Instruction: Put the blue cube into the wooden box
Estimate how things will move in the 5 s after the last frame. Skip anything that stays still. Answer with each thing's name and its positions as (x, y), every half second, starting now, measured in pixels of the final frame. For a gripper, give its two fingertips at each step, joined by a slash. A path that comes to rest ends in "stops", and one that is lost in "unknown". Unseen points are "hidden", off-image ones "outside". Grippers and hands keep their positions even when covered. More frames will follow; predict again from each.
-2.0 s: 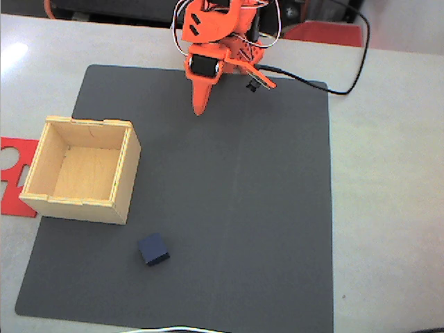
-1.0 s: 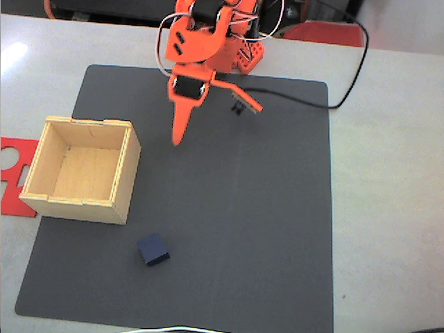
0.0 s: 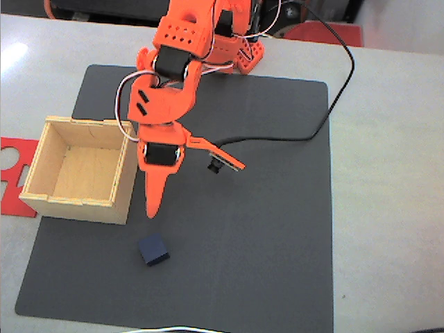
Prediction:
blue cube: (153, 250) (153, 250) (153, 250) (153, 250) (155, 255) (153, 260) (199, 248) (141, 156) (46, 94) (73, 139) (70, 149)
gripper: (149, 203)/(150, 216) (145, 219)/(148, 235) (135, 239)/(138, 256) (148, 241)/(154, 261) (159, 249)/(166, 268) (162, 249)/(167, 262) (208, 236)/(218, 248) (151, 146)/(156, 154) (71, 101)/(64, 106) (92, 140)/(86, 147) (71, 119)/(58, 124)

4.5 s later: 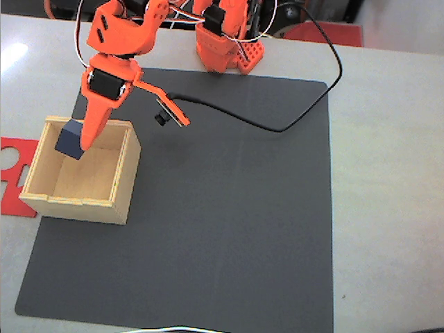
blue cube: (73, 139) (70, 149) (66, 159) (63, 169) (74, 173) (91, 181) (101, 194) stops
gripper: (92, 140)/(86, 147) (71, 119)/(58, 124) (64, 137)/(50, 144) (81, 169)/(70, 178) (90, 174)/(80, 185) (100, 168)/(89, 182) (86, 112)/(86, 112) outside (208, 1)/(208, 1) (216, 105)/(217, 105) (210, 117)/(210, 117)

